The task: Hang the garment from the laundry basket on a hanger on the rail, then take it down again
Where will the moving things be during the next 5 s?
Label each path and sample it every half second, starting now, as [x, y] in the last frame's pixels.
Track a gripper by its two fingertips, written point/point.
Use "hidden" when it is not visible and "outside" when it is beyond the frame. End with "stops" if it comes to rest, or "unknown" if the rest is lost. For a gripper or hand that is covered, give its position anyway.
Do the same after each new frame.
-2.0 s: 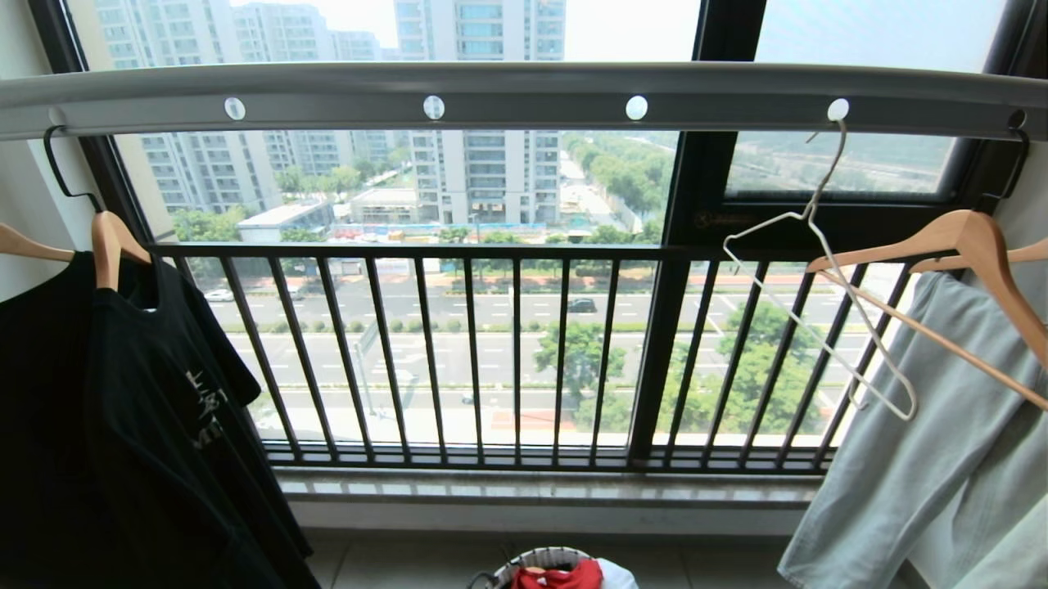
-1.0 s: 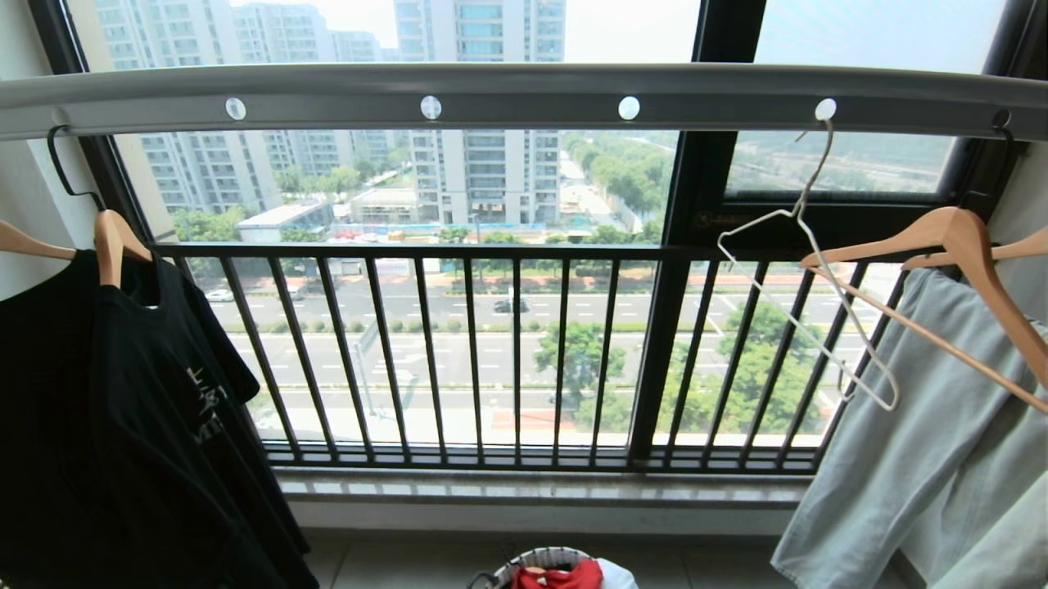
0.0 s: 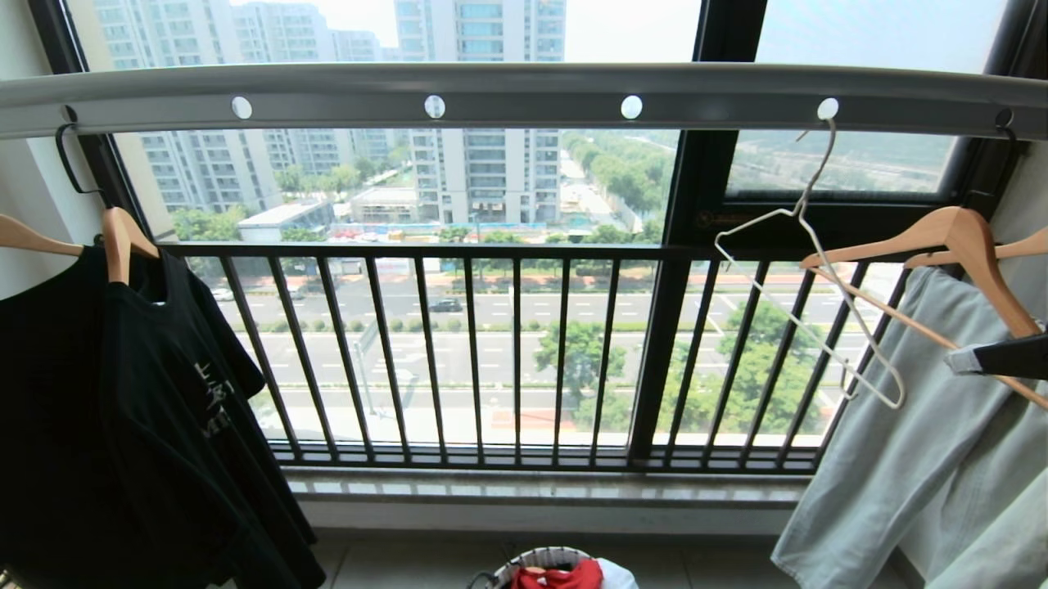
white wire hanger: [809, 276] [807, 278] [819, 282] [814, 280] [807, 275] [802, 272] [824, 270] [843, 271] [835, 264] [825, 249] [839, 263]
robot's right gripper: [947, 364]/[957, 361] [831, 335]/[893, 319] [768, 332]/[844, 315] [756, 352]/[836, 335] [767, 354]/[828, 342] [794, 349]/[806, 346] [801, 341]/[813, 339] [820, 340]/[832, 337] [802, 336]/[814, 334] [777, 315]/[788, 313] [771, 312]/[781, 311]

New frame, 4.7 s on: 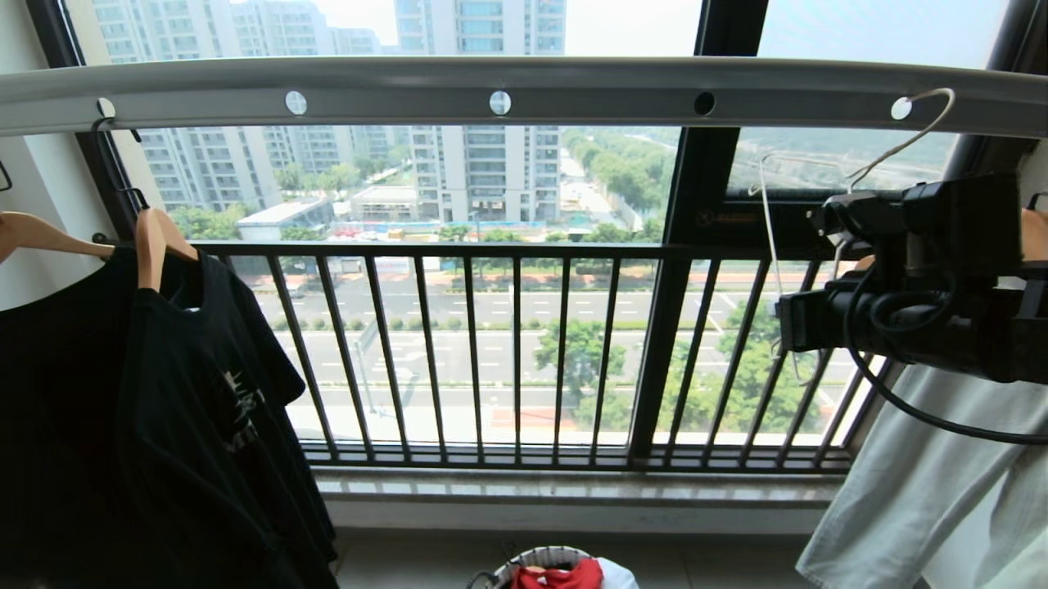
white wire hanger: [824, 240] [852, 283] [881, 326] [901, 360] [885, 363] [869, 365] stops
robot's right gripper: [772, 310]/[783, 308] [779, 325]/[790, 324] [844, 405]/[854, 401] [860, 491]/[867, 483] [840, 498]/[847, 490] stops

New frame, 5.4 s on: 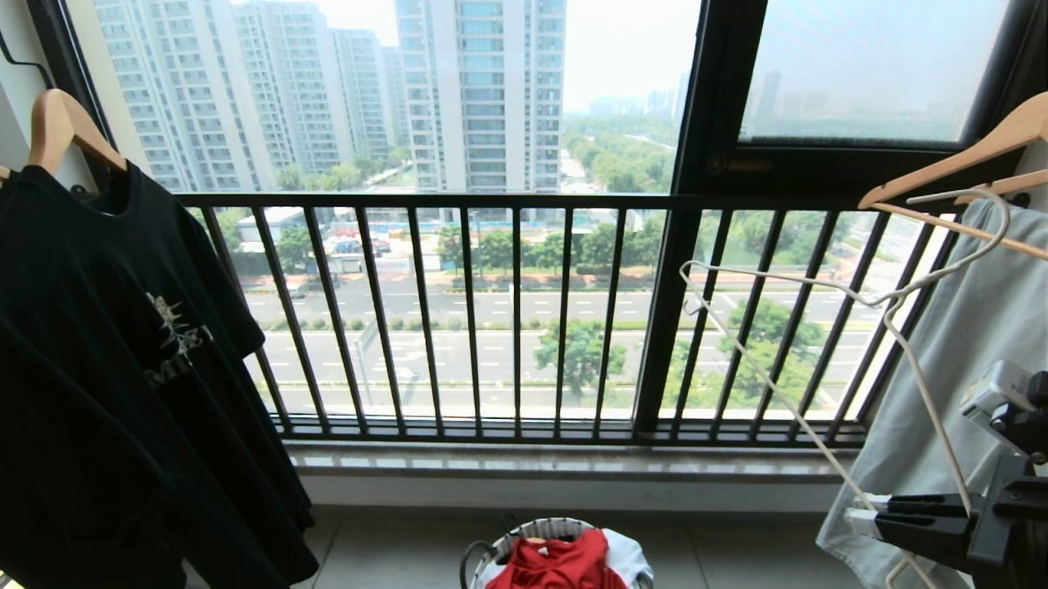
white wire hanger: [870, 378] [877, 393] [889, 402] [883, 418] [879, 427] [878, 427] [876, 420] [894, 409] [911, 397] [919, 396] [911, 411]
red T-shirt with white lettering: [562, 581] [563, 572] [567, 558] [571, 543] [576, 528] [580, 515] stops
robot's right gripper: [850, 519]/[856, 510] [860, 537]/[865, 527] [865, 551]/[871, 540] [868, 570]/[873, 559] [861, 577]/[867, 566] [861, 574]/[867, 563] [857, 566]/[863, 555] [860, 549]/[867, 540] [870, 533]/[877, 525] [876, 530]/[884, 522] [868, 535]/[876, 528]

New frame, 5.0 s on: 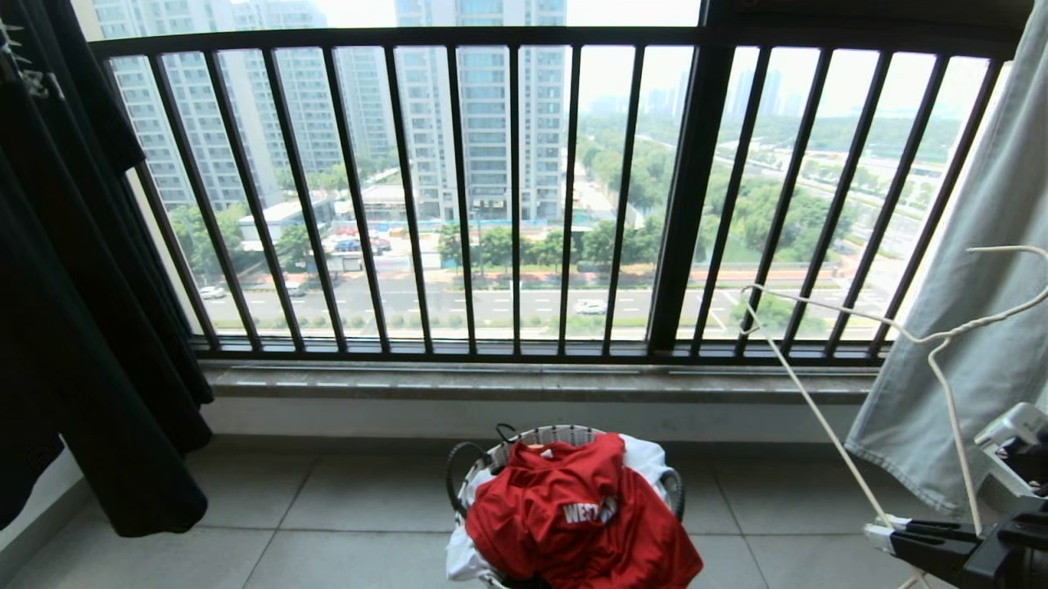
white wire hanger: [911, 411] [887, 406] [894, 414] [897, 424] stops
red T-shirt with white lettering: [580, 517] [580, 517] [580, 517] [580, 517] [580, 517] [580, 516] [581, 508] [584, 495] [587, 483] [590, 472] [594, 463]
robot's left gripper: outside outside [98, 449]/[102, 450] [308, 370]/[311, 371] [379, 410]/[382, 411] [389, 430]/[391, 431] [394, 424]/[396, 425] stops
robot's right gripper: [868, 535]/[876, 528] [843, 523]/[851, 517] [848, 525]/[856, 520] [851, 531]/[860, 527] stops

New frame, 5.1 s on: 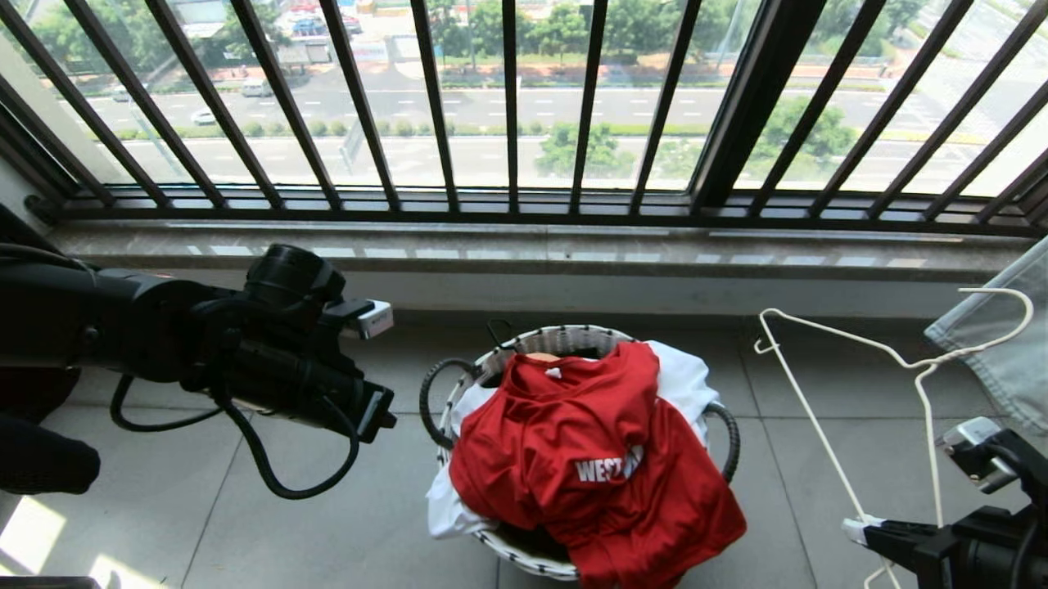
white wire hanger: [894, 429] [897, 424] [906, 416] [915, 407] stops
robot's left gripper: [394, 419]/[396, 420] [404, 415]/[406, 416] [466, 380]/[473, 382] [472, 363]/[515, 372] [483, 361]/[538, 367] [479, 363]/[538, 372] [497, 368]/[519, 371] [502, 373]/[505, 374] [508, 364]/[511, 364] stops
robot's right gripper: [847, 533]/[856, 529] [848, 530]/[856, 525] [858, 523]/[866, 519] stops

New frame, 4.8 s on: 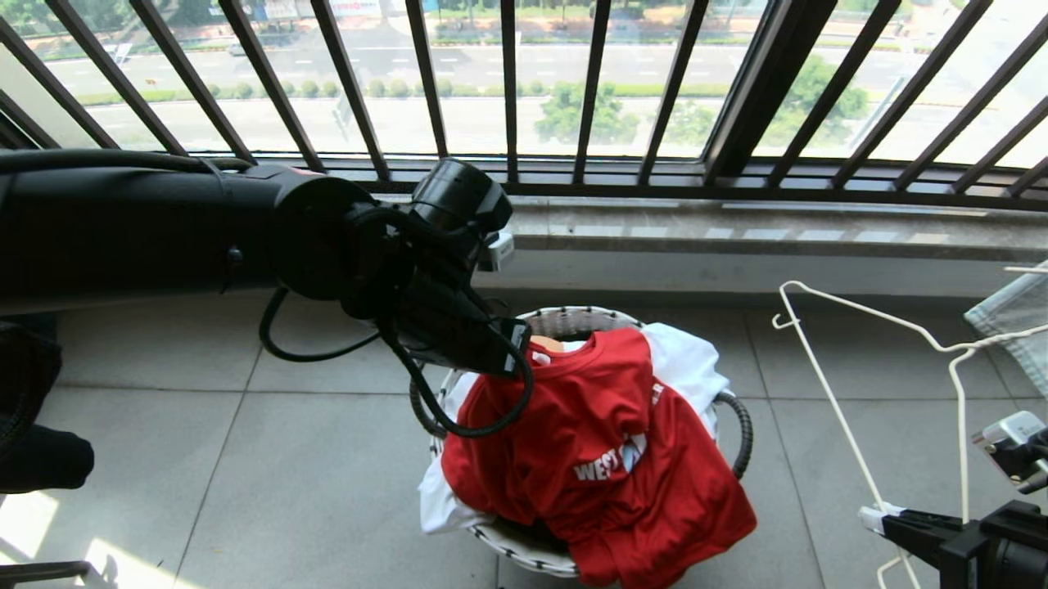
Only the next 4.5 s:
white wire hanger: [917, 407] [919, 407] [920, 406] [922, 406] [922, 407] [921, 398] [917, 371] [880, 371] [843, 371] [818, 409]
red T-shirt with white lettering: [594, 455] [591, 463] [585, 471] [586, 480] [580, 488] [573, 491] [568, 488] [557, 482] [545, 476] [553, 482]
robot's left gripper: [510, 364]/[513, 365] [511, 364]/[514, 365] [514, 363]/[517, 363] [514, 363]/[517, 364] [512, 364]/[516, 365] [509, 366]/[512, 366] [500, 342]/[503, 343] [482, 321]/[485, 322] [458, 308]/[461, 309] [475, 331]/[477, 333]
robot's right gripper: [863, 522]/[872, 517] [865, 520]/[874, 516] [866, 519]/[875, 515] [867, 518]/[876, 514] [867, 519]/[876, 514] [867, 519]/[876, 515] [861, 487]/[869, 482] [870, 500]/[876, 490] [881, 527]/[884, 513] [873, 564]/[874, 547]

